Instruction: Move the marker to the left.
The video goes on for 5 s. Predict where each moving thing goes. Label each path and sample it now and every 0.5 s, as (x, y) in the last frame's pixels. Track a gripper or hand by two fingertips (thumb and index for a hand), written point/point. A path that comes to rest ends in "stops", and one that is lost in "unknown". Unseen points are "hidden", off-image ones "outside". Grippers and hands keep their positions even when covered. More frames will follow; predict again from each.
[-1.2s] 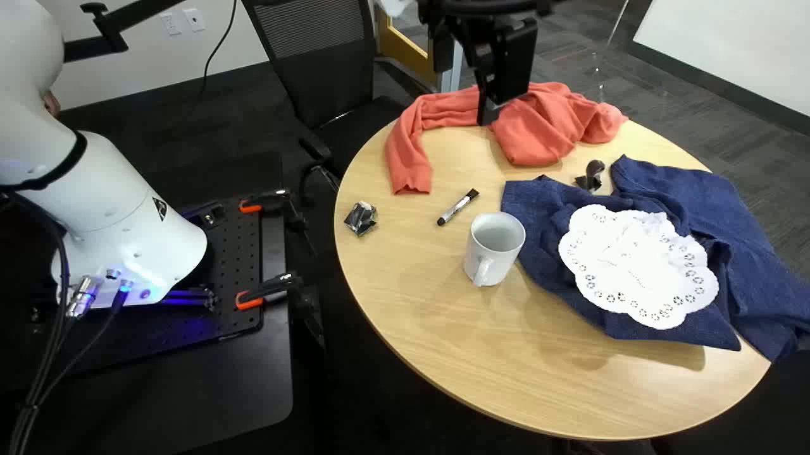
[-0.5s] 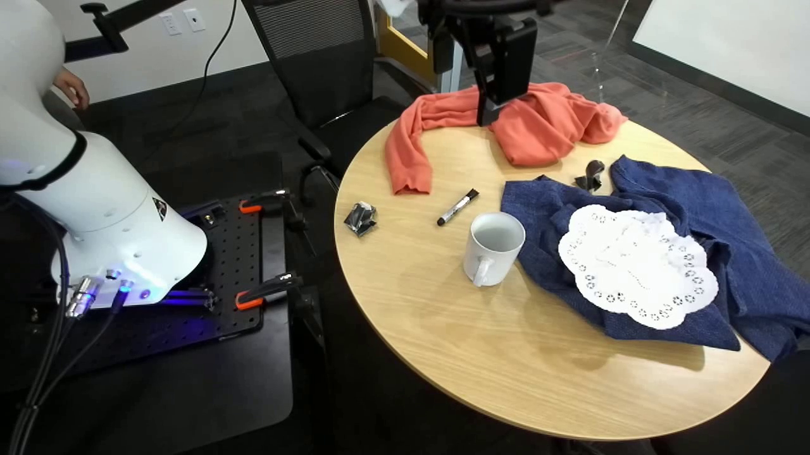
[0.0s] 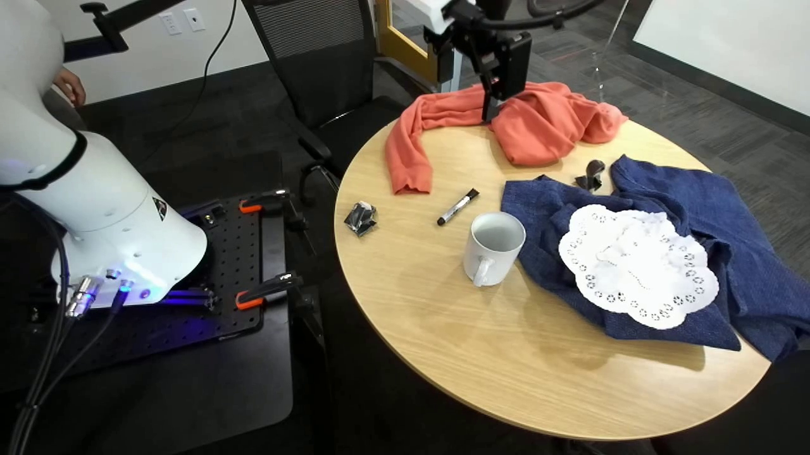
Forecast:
black and white marker: (458, 207) (458, 207) (458, 207) (458, 207) (458, 207) (458, 207) (458, 207) (458, 207) (457, 203) (456, 196) (460, 177)
human hand: (77, 96)/(84, 105) (73, 94)/(78, 103) (68, 92)/(73, 100) (64, 90)/(67, 99) (63, 92)/(65, 101) (66, 94)/(69, 104) (67, 96)/(70, 106) (67, 96)/(70, 106) stops
gripper: (491, 117)/(448, 83) (499, 138)/(457, 116) (491, 163)/(452, 145) (486, 184)/(448, 168) (485, 198)/(449, 182) (484, 200)/(448, 185) (476, 204)/(441, 189) (475, 210)/(440, 194) (466, 212)/(447, 202) (461, 204)/(455, 201) (467, 173)/(460, 172)

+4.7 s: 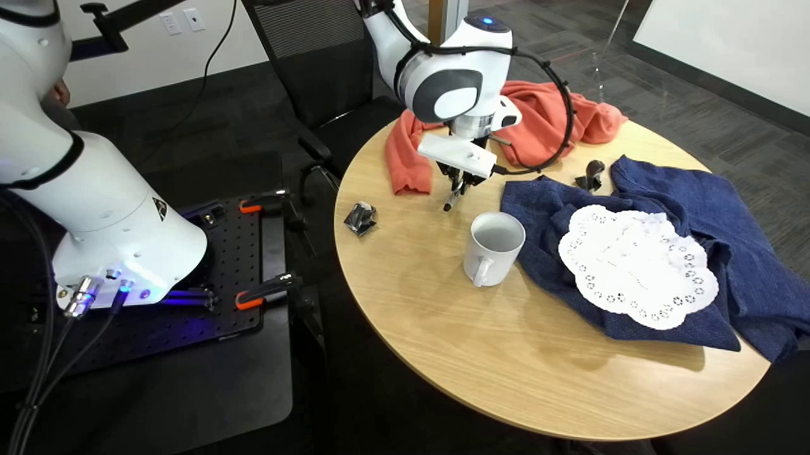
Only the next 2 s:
black and white marker: (456, 193) (463, 163) (467, 149) stops
gripper: (463, 192)/(456, 189) (469, 159)/(461, 158) (470, 146)/(463, 146) (469, 150)/(461, 152) (482, 135)/(456, 141)

